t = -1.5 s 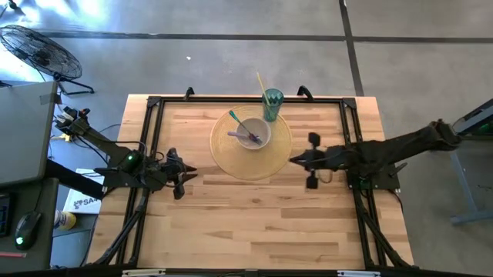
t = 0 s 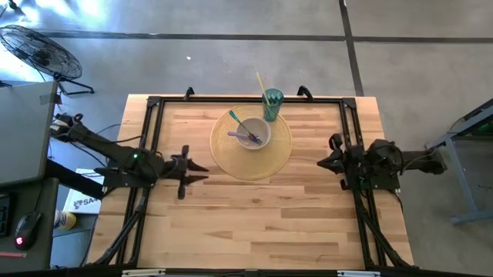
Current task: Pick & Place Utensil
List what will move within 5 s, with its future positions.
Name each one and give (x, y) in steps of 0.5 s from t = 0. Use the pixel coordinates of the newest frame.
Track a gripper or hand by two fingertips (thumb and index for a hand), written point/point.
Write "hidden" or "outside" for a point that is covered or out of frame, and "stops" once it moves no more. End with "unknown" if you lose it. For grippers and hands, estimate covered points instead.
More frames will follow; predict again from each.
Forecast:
human hand: outside outside outside outside outside outside outside outside (32, 255)/(24, 235) (42, 235)/(31, 221) (41, 234)/(31, 221)
robot's left gripper: (209, 170)/(208, 175) (206, 161)/(205, 166) (198, 159)/(198, 164) (197, 154)/(197, 158) (196, 165)/(196, 170) (193, 171)/(192, 176) stops

